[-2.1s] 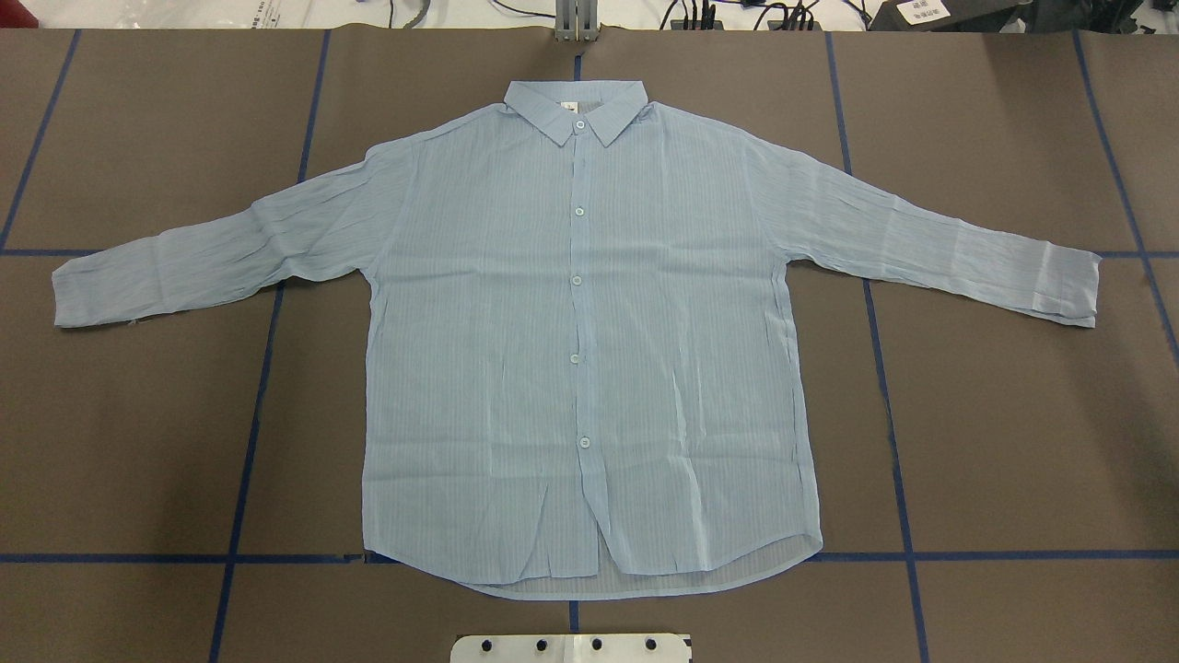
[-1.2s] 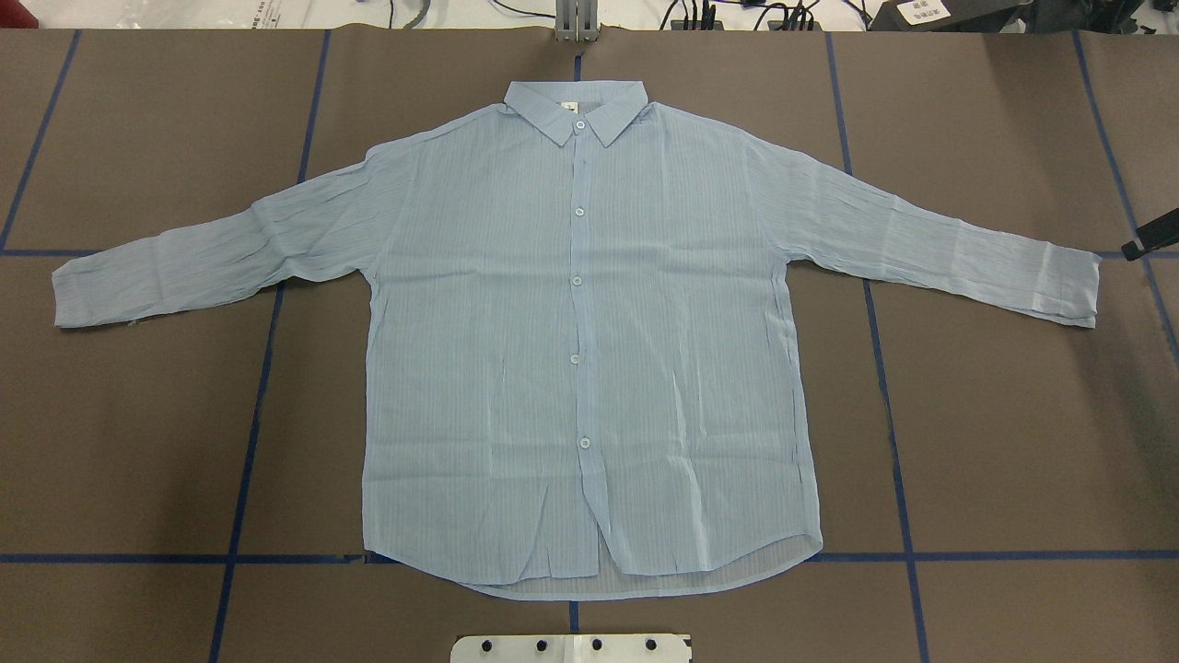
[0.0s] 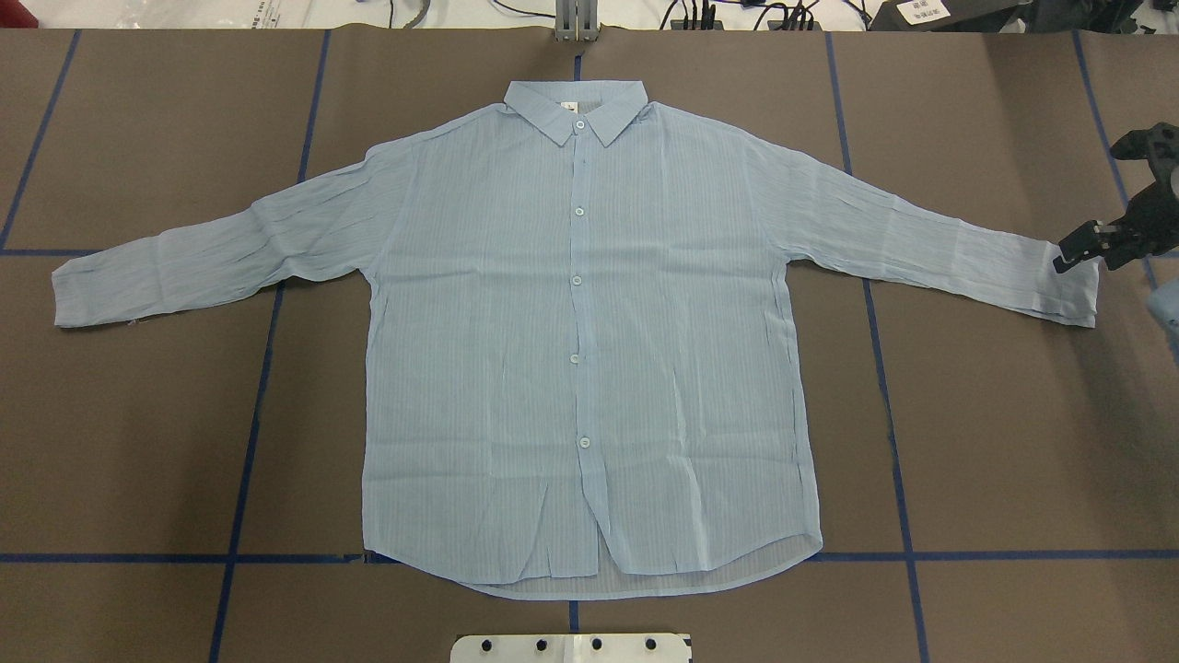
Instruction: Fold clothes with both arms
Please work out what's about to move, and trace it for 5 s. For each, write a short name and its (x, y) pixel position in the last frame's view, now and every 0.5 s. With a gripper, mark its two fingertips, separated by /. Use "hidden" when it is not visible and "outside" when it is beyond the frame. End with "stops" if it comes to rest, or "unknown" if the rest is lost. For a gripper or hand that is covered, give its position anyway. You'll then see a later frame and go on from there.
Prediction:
light blue shirt: (584, 331) (585, 331) (588, 331) (573, 332) (555, 334) (547, 339) stops
robot's left gripper: outside outside outside outside outside outside outside outside outside/(23, 254) (31, 266)/(88, 266) (33, 273)/(87, 272)
robot's right gripper: (1056, 268)/(1105, 265) (1067, 272)/(1097, 270) (1079, 256)/(1080, 256) (949, 207)/(950, 207) (704, 208)/(705, 209) (546, 192)/(547, 192) (491, 192)/(492, 193) (450, 186)/(487, 202) (492, 195)/(555, 227) (533, 213)/(596, 245) (538, 218)/(600, 249)

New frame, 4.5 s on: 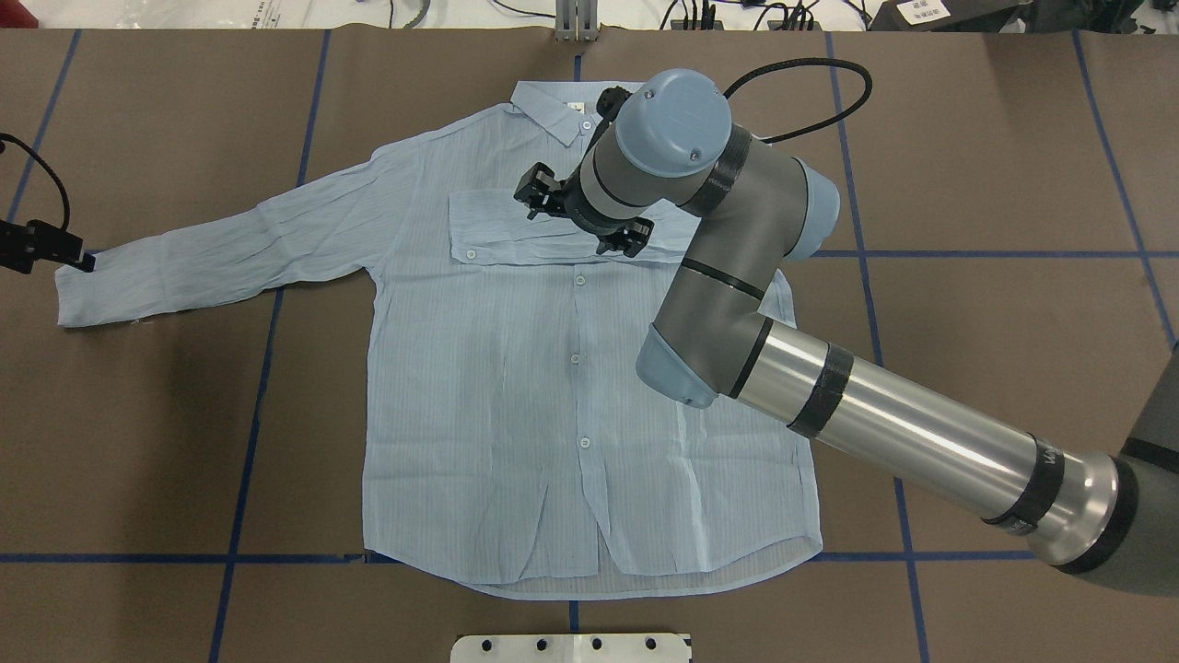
light blue shirt: (540, 341) (540, 341) (540, 341) (540, 341) (540, 341) (554, 341) (572, 342) (583, 345) stops
robot's left gripper: (32, 266)/(89, 266) (33, 273)/(87, 272) (42, 273)/(92, 272) (52, 280)/(97, 279) (77, 280)/(91, 280) (163, 236)/(164, 236) (411, 236)/(412, 235) (610, 193)/(611, 192) (677, 211)/(679, 210) (691, 234)/(741, 198) (643, 255)/(707, 208)
robot's right gripper: (534, 213)/(597, 245) (538, 218)/(600, 249) (539, 222)/(601, 253) (541, 223)/(604, 254) (543, 224)/(605, 255) (578, 226)/(640, 257) (741, 221)/(803, 247) (832, 239)/(895, 260) (843, 244)/(906, 264) (833, 268)/(896, 290) (804, 379)/(867, 407)

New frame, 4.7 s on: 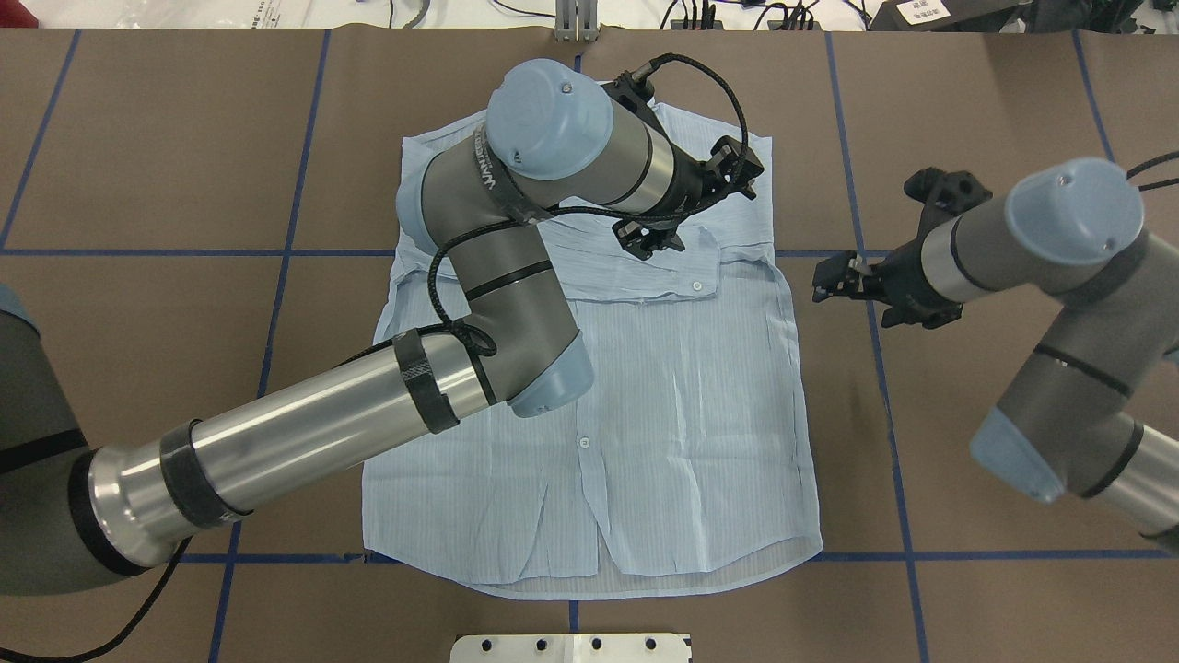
robot's left gripper: (681, 241)/(744, 195) (631, 258)/(694, 211) (629, 253)/(693, 205) (627, 250)/(692, 201) (604, 258)/(668, 210) (528, 332)/(590, 288) (405, 498)/(475, 465) (365, 547)/(435, 519) (353, 552)/(413, 527) (354, 553)/(407, 531) (363, 550)/(397, 535)
robot's right gripper: (818, 297)/(881, 320) (800, 417)/(863, 450) (790, 491)/(852, 531) (789, 511)/(843, 546) (802, 529)/(820, 539) (807, 534)/(807, 534) stops

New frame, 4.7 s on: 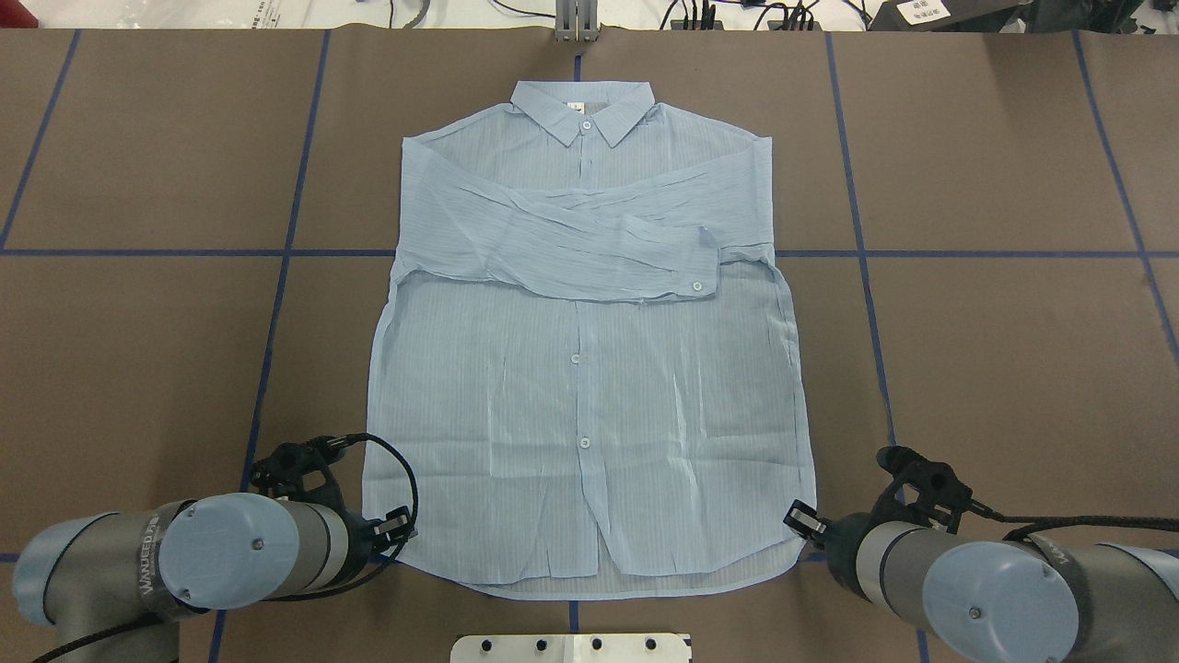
light blue shirt: (589, 348) (589, 348) (589, 348) (590, 361) (591, 357) (589, 319) (587, 282) (586, 256) (588, 248) (589, 240) (589, 238)
robot's left gripper: (354, 553)/(405, 531) (367, 548)/(393, 536) (379, 538)/(383, 536) (384, 545)/(385, 544) (378, 531)/(378, 531) (370, 350)/(370, 350) (382, 256)/(382, 256) (399, 227)/(400, 226) (411, 204)/(412, 204) (417, 173)/(417, 173) (420, 153)/(421, 153)
robot's right gripper: (805, 530)/(805, 530) (804, 530)/(804, 530) (806, 530)/(806, 530) (811, 548)/(812, 549) (826, 539)/(826, 539) (828, 422)/(828, 423) (812, 298)/(812, 299) (794, 233)/(794, 233) (788, 191)/(788, 191) (787, 165)/(787, 165) (790, 163)/(791, 164)

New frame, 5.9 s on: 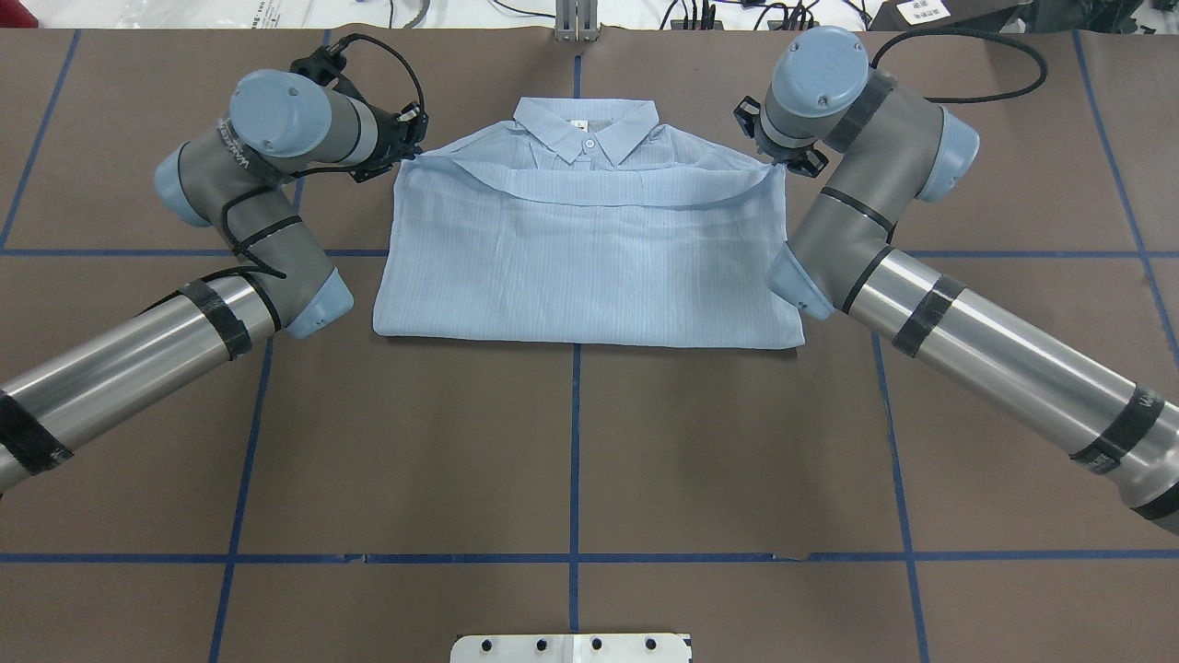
light blue shirt: (589, 236) (589, 236) (589, 236) (589, 236) (589, 236) (589, 236) (607, 279) (664, 421) (670, 441) stops
robot's left gripper: (411, 152)/(416, 147) (386, 146)/(400, 134) (377, 154)/(391, 142) (378, 154)/(392, 141) (374, 157)/(388, 144) (375, 158)/(389, 144) (383, 154)/(398, 139) (397, 182)/(412, 167) (380, 255)/(401, 233) (388, 361)/(418, 328) (441, 403)/(474, 372)
robot's right gripper: (764, 150)/(776, 159) (749, 180)/(776, 202) (764, 280)/(804, 316) (770, 312)/(806, 345) (775, 321)/(807, 351) (787, 336)/(789, 338) (783, 430)/(783, 431) (787, 657)/(788, 658) outside (753, 486)/(824, 549) (732, 366)/(791, 429)

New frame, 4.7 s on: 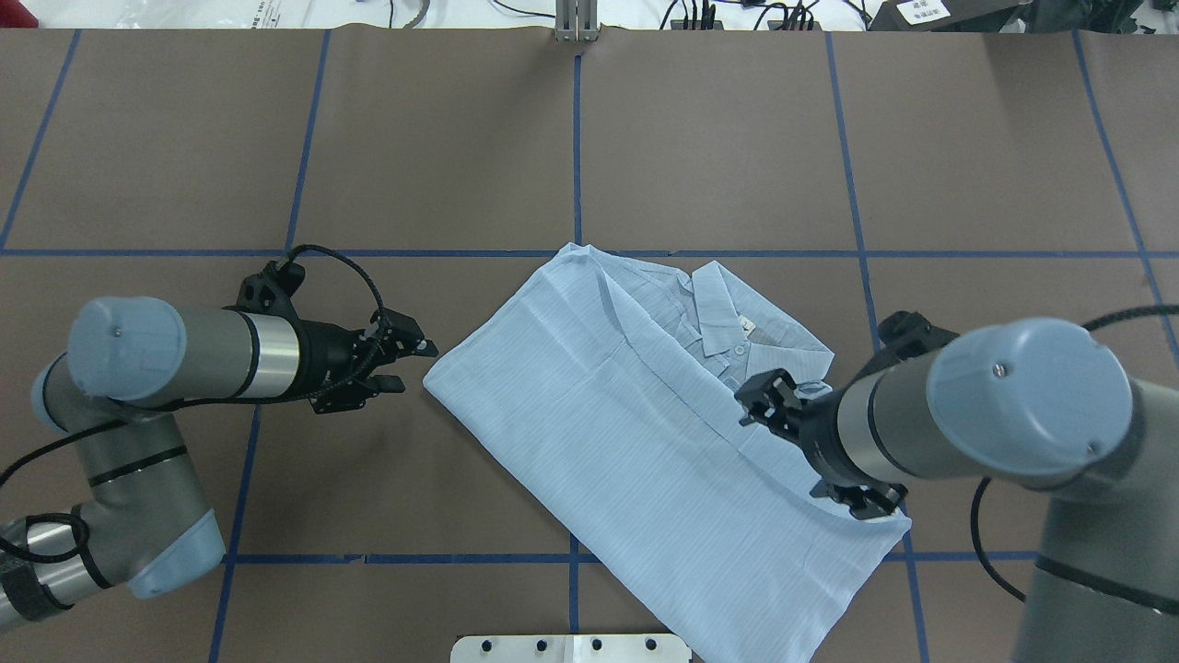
light blue shirt: (670, 444) (670, 444) (671, 444) (674, 444) (616, 407) (558, 352) (546, 333) stops
robot's left gripper: (405, 380)/(435, 348) (448, 409)/(481, 379) (456, 408)/(481, 385) (464, 390)/(469, 386) (439, 302)/(439, 302) (435, 162)/(436, 162) (418, 151)/(439, 134) (336, 153)/(382, 114) (290, 154)/(339, 118) (262, 173)/(313, 137) (240, 193)/(292, 159)
robot's right gripper: (747, 422)/(812, 487) (732, 362)/(790, 425) (731, 360)/(789, 423) (729, 361)/(788, 424) (729, 361)/(788, 424) (717, 356)/(775, 418) (664, 345)/(724, 400) (616, 413)/(690, 435) (585, 444)/(659, 439) (587, 459)/(658, 447) (595, 471)/(664, 453)

